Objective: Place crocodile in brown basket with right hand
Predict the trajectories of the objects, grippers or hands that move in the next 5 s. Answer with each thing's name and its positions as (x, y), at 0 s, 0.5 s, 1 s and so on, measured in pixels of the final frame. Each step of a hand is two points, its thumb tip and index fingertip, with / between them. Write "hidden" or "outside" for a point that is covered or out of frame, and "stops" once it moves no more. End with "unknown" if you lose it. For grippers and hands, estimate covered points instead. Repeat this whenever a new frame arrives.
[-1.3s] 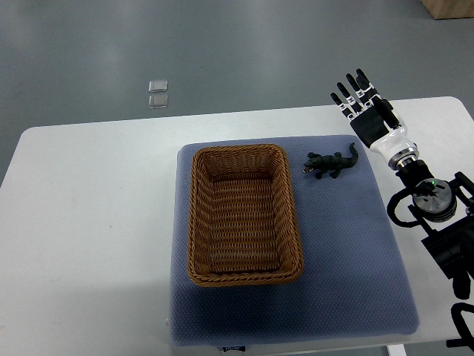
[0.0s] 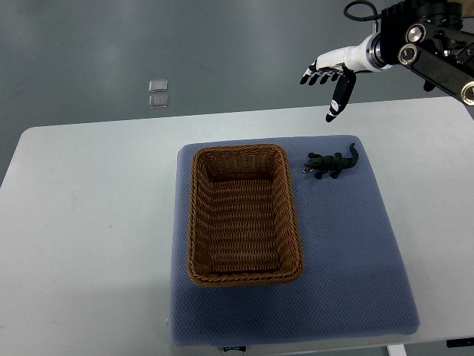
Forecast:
dark green toy crocodile: (331, 162) (331, 162) (331, 162) (331, 162) (331, 163) (331, 168) (333, 167) (331, 150) (327, 125) (273, 123) (221, 178)
right robot hand: (328, 120)/(301, 82) (321, 148)/(295, 113) (317, 169)/(294, 133) (322, 180)/(301, 142) (329, 183)/(308, 150) (330, 179)/(312, 159) (333, 175)/(317, 159) (334, 157)/(316, 141) (333, 131)/(312, 115) (282, 129)/(255, 113) (227, 183)/(202, 169)

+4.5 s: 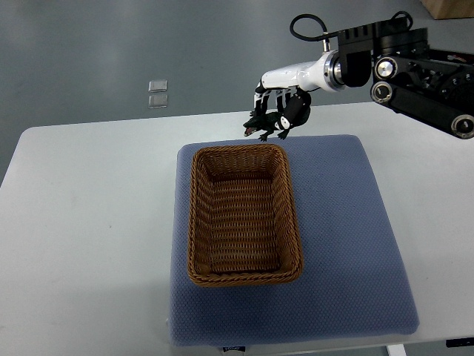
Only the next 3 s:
dark green toy crocodile: (274, 122) (221, 178) (229, 199) (235, 210) stops
right robot hand: (282, 128)/(256, 113) (227, 183)/(202, 169) (233, 204)/(211, 190) (243, 214)/(212, 190) (252, 170)/(223, 128) (303, 138)/(276, 98) (364, 113)/(339, 79)

